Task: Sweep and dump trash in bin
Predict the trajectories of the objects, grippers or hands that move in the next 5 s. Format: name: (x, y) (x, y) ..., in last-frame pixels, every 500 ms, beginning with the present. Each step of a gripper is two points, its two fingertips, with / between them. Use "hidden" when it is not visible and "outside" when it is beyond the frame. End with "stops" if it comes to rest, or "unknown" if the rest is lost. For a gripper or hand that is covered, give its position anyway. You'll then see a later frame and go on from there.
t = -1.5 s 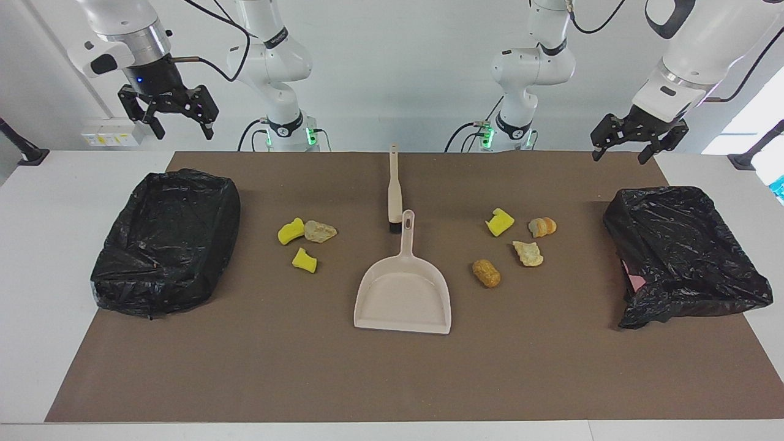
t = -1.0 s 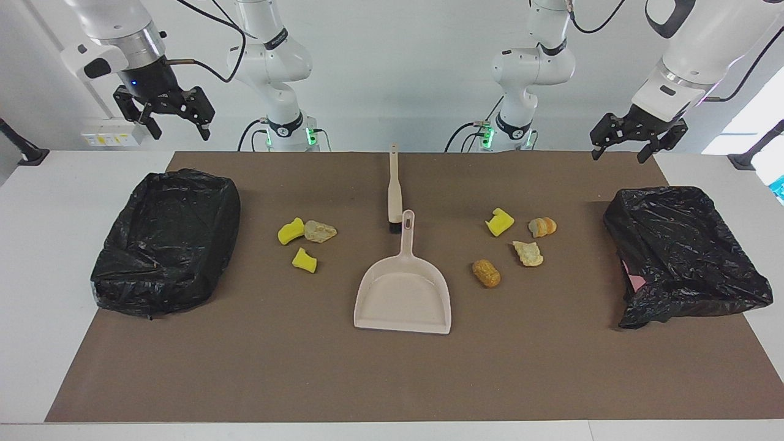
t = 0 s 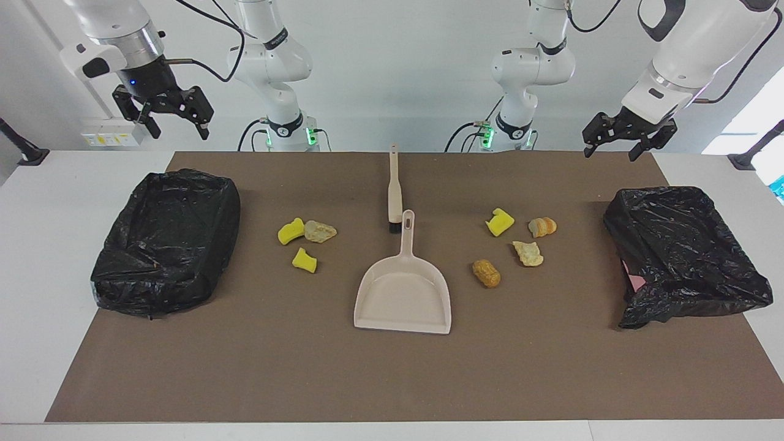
beige hand brush: (394, 192) (394, 192) (394, 192) (394, 192) (394, 192) (394, 192) (394, 192) (394, 192) (405, 193) (454, 191) (483, 187)
robot's left gripper: (590, 155)/(631, 157) (561, 164)/(602, 169) (527, 177)/(565, 184) (473, 183)/(507, 190) (420, 178)/(450, 184) (388, 167)/(417, 174) (381, 164)/(408, 171) (391, 173)/(400, 175) (411, 167)/(419, 168) (453, 165)/(462, 164) (490, 156)/(498, 152)
robot's right gripper: (159, 136)/(204, 137) (160, 136)/(205, 137) (160, 136)/(205, 137) (161, 135)/(205, 136) (161, 135)/(205, 136) (161, 135)/(205, 136) (161, 134)/(205, 136) (161, 134)/(205, 135) (161, 134)/(205, 135) (183, 145)/(226, 147) (297, 202)/(337, 205)

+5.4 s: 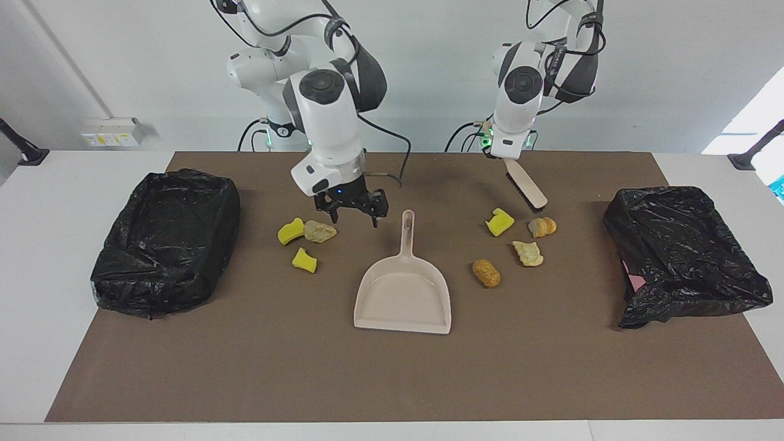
beige hand brush: (523, 180) (539, 192) (530, 199) (521, 204) (511, 211) (496, 219) (469, 222) (470, 232) (507, 246) (558, 252) (512, 257)
beige dustpan: (403, 288) (403, 288) (403, 288) (407, 289) (404, 274) (398, 246) (407, 240) stops
yellow sponge piece: (500, 222) (500, 222) (500, 222) (499, 222) (491, 224) (475, 230) (446, 231) (419, 227) stops
small striped croissant: (543, 227) (543, 227) (530, 231) (518, 233) (505, 238) (489, 245) (454, 248) (420, 247) stops
pale bread chunk: (528, 254) (528, 254) (528, 254) (527, 254) (525, 257) (523, 262) (522, 262) (522, 262) (522, 262) (522, 262) (492, 263)
robot's left gripper: (516, 161)/(523, 156) (515, 178)/(522, 173) (500, 187)/(507, 184) (495, 194)/(502, 191) (490, 197)/(498, 194) (469, 204)/(477, 202) (438, 200)/(446, 200) (454, 206)/(463, 205) (527, 227)/(536, 226) (544, 229)/(553, 229) (506, 233)/(515, 235)
robot's right gripper: (376, 236)/(410, 241) (393, 239)/(425, 243) (400, 242)/(416, 244) (372, 241)/(383, 236) (329, 241)/(334, 231) (360, 237)/(362, 228) (365, 232)/(367, 223) stops

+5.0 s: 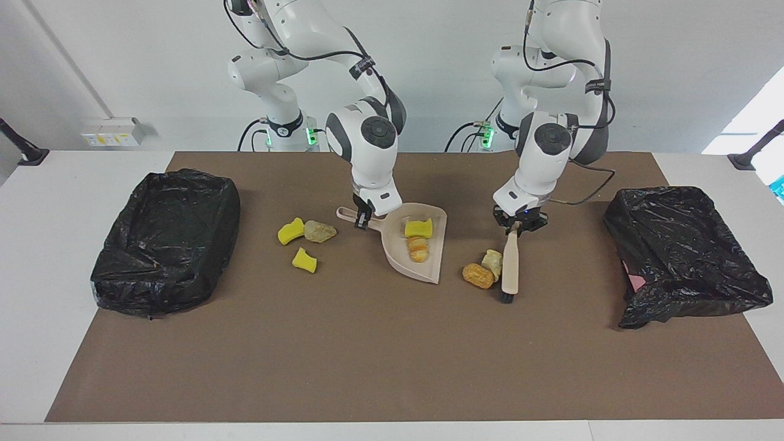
beige hand brush: (511, 257) (477, 243) (453, 231) (463, 222) (481, 217) (457, 200) (428, 189) (420, 184) stops
beige dustpan: (408, 240) (407, 240) (407, 240) (407, 240) (384, 238) (276, 214) (176, 202) (151, 199) (146, 200) (142, 200) (137, 189)
yellow sponge piece: (418, 228) (418, 228) (422, 221) (423, 220) (403, 218) (303, 194) (209, 185) (183, 184) (174, 185) (173, 186) (188, 187)
small striped croissant: (418, 249) (417, 250) (407, 241) (405, 240) (382, 238) (274, 213) (175, 202) (155, 200) (178, 207) (186, 208) (197, 207)
pale bread chunk: (491, 263) (455, 255) (430, 243) (428, 243) (405, 243) (295, 219) (194, 209) (177, 208) (202, 225) stops
golden brown bread roll: (478, 276) (451, 269) (407, 257) (399, 256) (373, 254) (254, 229) (152, 216) (139, 217) (182, 236) stops
robot's left gripper: (504, 233)/(513, 235) (467, 218)/(475, 221) (452, 208)/(460, 210) (454, 199)/(463, 199) (468, 194)/(477, 192) (438, 175)/(446, 174) (413, 166)/(420, 165) (406, 167)/(429, 165) (423, 188)/(452, 183) (472, 210)/(505, 209) (517, 200)/(554, 202)
robot's right gripper: (363, 230)/(365, 221) (362, 229)/(365, 221) (362, 229)/(365, 221) (361, 229)/(365, 221) (326, 221)/(331, 212) (217, 192)/(226, 183) (107, 174)/(117, 166) (88, 171)/(96, 162) (85, 178)/(92, 169) (79, 176)/(85, 166) (73, 164)/(78, 153)

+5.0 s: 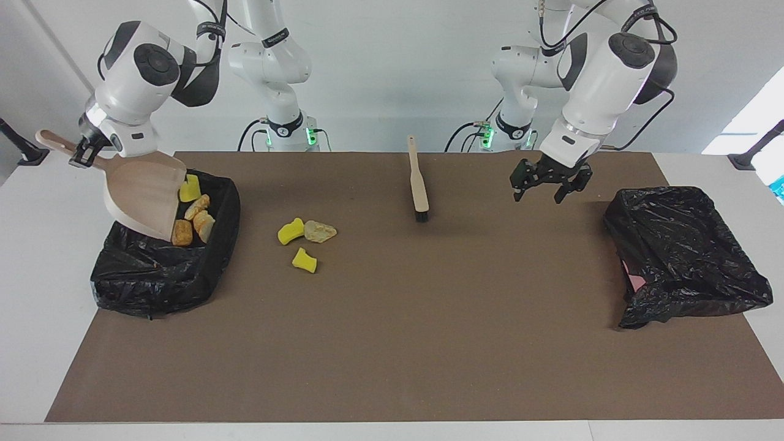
beige dustpan: (137, 189) (153, 185) (219, 179) (288, 215) (317, 235) (374, 266) (424, 297) (433, 300) stops
robot's left gripper: (519, 199)/(556, 201) (573, 179)/(615, 182) (592, 171)/(634, 175) (594, 170)/(637, 173) (596, 167)/(638, 171) (596, 167)/(638, 171) (596, 167)/(638, 171) (596, 167)/(638, 171) (595, 168)/(638, 171) (548, 181)/(591, 188) (503, 205)/(544, 214)
robot's right gripper: (73, 164)/(79, 153) (74, 131)/(81, 121) (163, 143)/(172, 136) (247, 170)/(259, 166) (330, 213)/(342, 210) (402, 237)/(414, 237) (424, 255)/(435, 255) (416, 252)/(444, 252) (403, 217)/(437, 217) (403, 169)/(434, 166) (398, 155)/(426, 151)

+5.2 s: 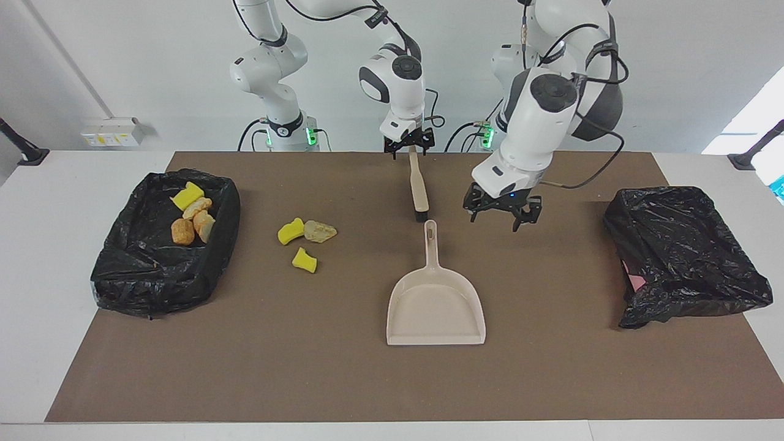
beige hand brush: (418, 183) (418, 183) (416, 183) (407, 184) (337, 196) (278, 218) (276, 231) (294, 233) (342, 224) (390, 211) (369, 197)
beige dustpan: (435, 300) (435, 300) (435, 300) (434, 301) (439, 294) (441, 280) (441, 268) (444, 257) (436, 243) (425, 232) (431, 236)
yellow sponge piece: (290, 230) (290, 230) (290, 230) (290, 230) (290, 230) (290, 230) (293, 230) (307, 225) (358, 220) (414, 216) (418, 219)
flat beige bread piece: (320, 232) (320, 232) (320, 232) (320, 232) (320, 232) (320, 232) (320, 232) (321, 232) (366, 229) (423, 225) (430, 229)
yellow sponge piece: (304, 260) (304, 260) (304, 260) (304, 260) (304, 260) (304, 260) (304, 260) (314, 257) (361, 251) (414, 245) (421, 251)
robot's left gripper: (476, 220)/(515, 228) (434, 245)/(470, 250) (418, 248)/(450, 251) (429, 252)/(440, 253) (442, 246)/(454, 248) (469, 229)/(479, 235) (488, 230)/(494, 239) (486, 220)/(489, 230) (474, 214)/(477, 223) stops
robot's right gripper: (396, 158)/(424, 154) (399, 159)/(420, 156) (408, 160)/(416, 159) (394, 163)/(402, 162) (334, 160)/(344, 159) (262, 182)/(272, 182) (274, 202)/(283, 202) (311, 203)/(320, 202) (362, 197)/(370, 196) (388, 181)/(396, 179) (345, 162)/(354, 161)

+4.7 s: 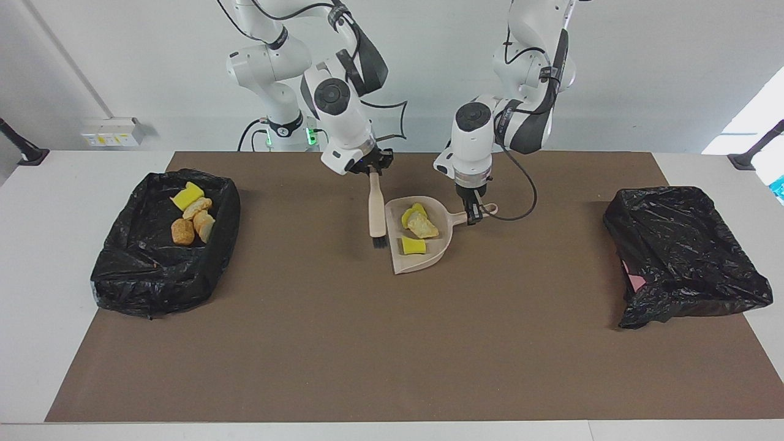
beige hand brush: (376, 206) (366, 193) (372, 183) (389, 179) (396, 185) stops
beige dustpan: (425, 232) (434, 238) (457, 239) (483, 235) (548, 232) (616, 216) (654, 211) (683, 210) (723, 217) (737, 214) (745, 216)
yellow sponge piece: (413, 216) (421, 221) (441, 220) (465, 214) (528, 211) (596, 196) (631, 192) (654, 191) (663, 200) (651, 206) (650, 206)
flat beige bread piece: (423, 225) (433, 230) (456, 230) (483, 225) (547, 222) (615, 207) (653, 202) (677, 201) (680, 209) (669, 217) (670, 218)
yellow sponge piece: (413, 246) (425, 253) (450, 255) (476, 251) (542, 248) (612, 231) (652, 225) (680, 223) (706, 231) (719, 230) (713, 236)
robot's left gripper: (468, 216)/(471, 224) (475, 219)/(479, 228) (503, 214)/(508, 223) (559, 212)/(565, 222) (618, 211)/(626, 221) (673, 199)/(681, 209) (720, 184)/(729, 193) (773, 183)/(783, 192) outside outside outside
robot's right gripper: (370, 175)/(379, 173) (351, 157)/(360, 157) (367, 151)/(376, 151) (391, 155)/(399, 155) (390, 159)/(398, 159) (386, 161)/(403, 161) (380, 167)/(410, 166) (349, 193)/(383, 195) (309, 205)/(345, 209) (232, 187)/(272, 192) (165, 144)/(209, 148)

